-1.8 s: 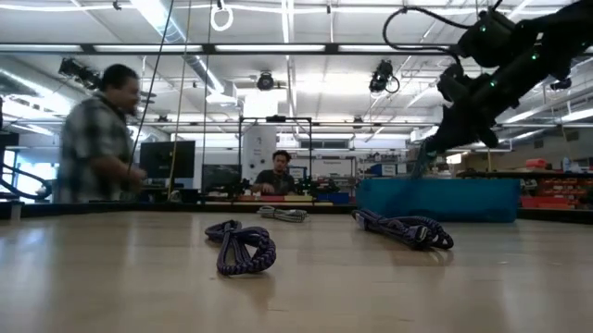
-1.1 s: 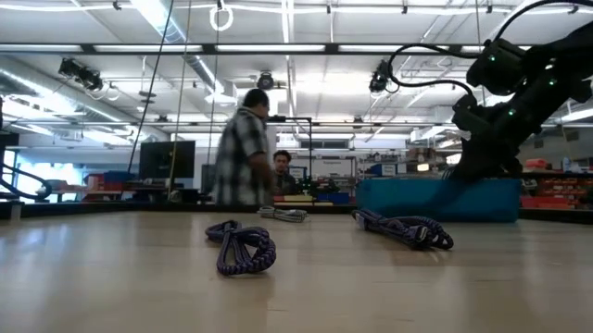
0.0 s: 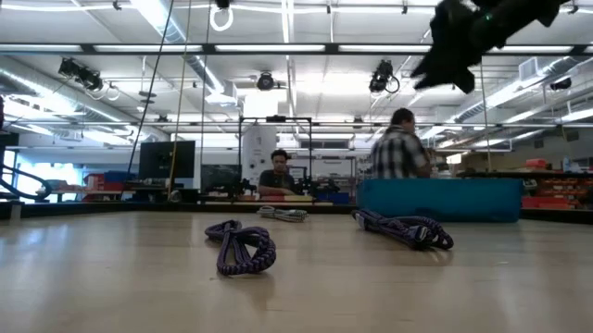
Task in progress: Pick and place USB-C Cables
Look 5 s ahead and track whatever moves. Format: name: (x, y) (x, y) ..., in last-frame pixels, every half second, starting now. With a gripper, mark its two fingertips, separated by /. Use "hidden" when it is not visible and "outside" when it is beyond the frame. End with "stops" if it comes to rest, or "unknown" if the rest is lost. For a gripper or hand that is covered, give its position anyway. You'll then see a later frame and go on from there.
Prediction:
grey coiled cable: (283, 215) (283, 215) (283, 215) (283, 215) (283, 215) (284, 215) (287, 202) (281, 99) (274, 4) hidden hidden
robot's left gripper: (226, 11)/(231, 5) (262, 131)/(254, 135) (282, 143)/(274, 148) (287, 186)/(274, 191) (293, 206)/(281, 213) (297, 215)/(286, 222) (305, 211)/(304, 212) (305, 106)/(305, 106) outside outside outside
robot's right gripper: (409, 75)/(412, 87) outside outside outside outside outside outside outside outside outside outside

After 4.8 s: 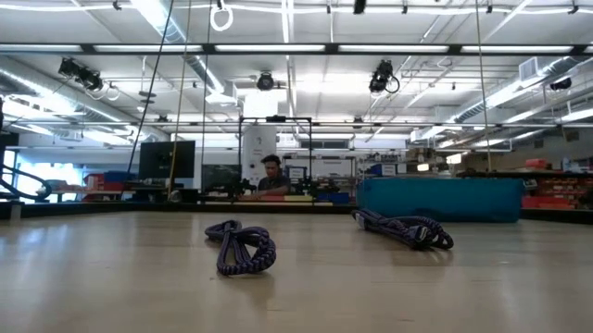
robot's right gripper: outside outside outside outside outside outside outside outside (389, 74)/(389, 75) (410, 148)/(410, 148) (431, 175)/(430, 175)

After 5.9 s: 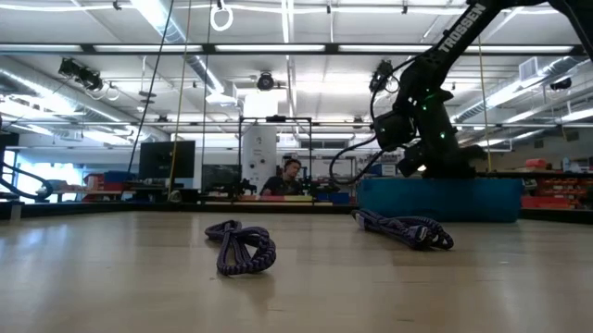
teal plastic bin: (440, 200) (440, 200) (440, 200) (440, 200) (440, 200) (440, 200) (440, 200) (440, 200) (438, 200) (435, 199) (404, 166)
robot's left gripper: outside outside (260, 17)/(261, 16) (324, 70)/(324, 69) (359, 110)/(361, 114) (393, 141)/(395, 149) (382, 164)/(381, 172) (379, 167)/(381, 172) (377, 194)/(377, 201) (383, 191)/(383, 192) (357, 165)/(357, 165)
robot's right gripper: (465, 211)/(464, 211) (457, 185)/(452, 187) (388, 96)/(389, 100) outside outside outside outside outside outside outside outside

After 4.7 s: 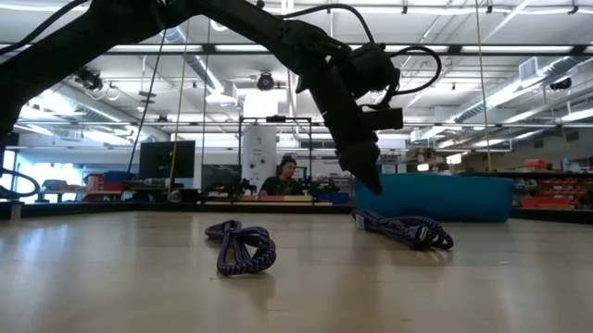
teal plastic bin: (433, 198) (385, 145) (312, 110) (265, 134) (250, 176) (262, 197) stops
robot's left gripper: (379, 191)/(379, 191) (344, 126)/(344, 126) (275, 76)/(275, 76) (217, 95)/(217, 95) (167, 152)/(166, 152) (195, 189)/(195, 189) (201, 175)/(199, 175) (228, 121)/(228, 118) (209, 6)/(214, 4) outside outside

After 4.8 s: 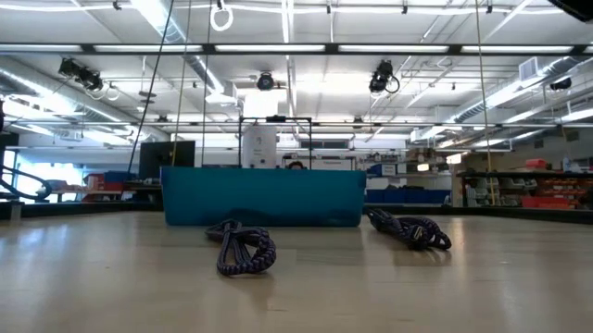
red coiled cable: hidden hidden hidden hidden (537, 190) (341, 74) (321, 101) (294, 134) hidden hidden hidden
robot's right gripper: outside outside outside outside outside (331, 72)/(332, 73) (312, 98)/(313, 99) (289, 132)/(289, 133) (275, 160)/(275, 161) (287, 188)/(285, 190) (278, 157)/(272, 163)

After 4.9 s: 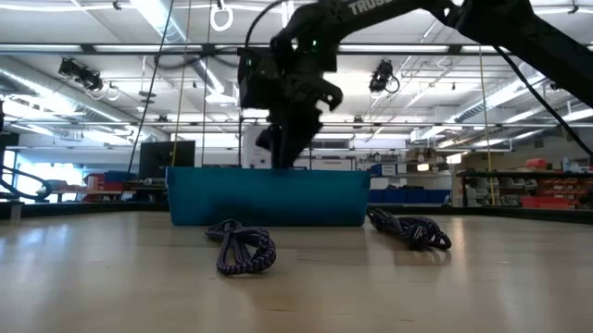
robot's right gripper: (284, 167)/(277, 174) (278, 162)/(274, 165) (316, 190)/(314, 192) (296, 192)/(301, 194) (300, 195)/(308, 197) (310, 197)/(321, 197) (311, 212)/(322, 213) (296, 175)/(296, 175) (278, 159)/(278, 159) (269, 163)/(268, 163) (262, 160)/(258, 164)

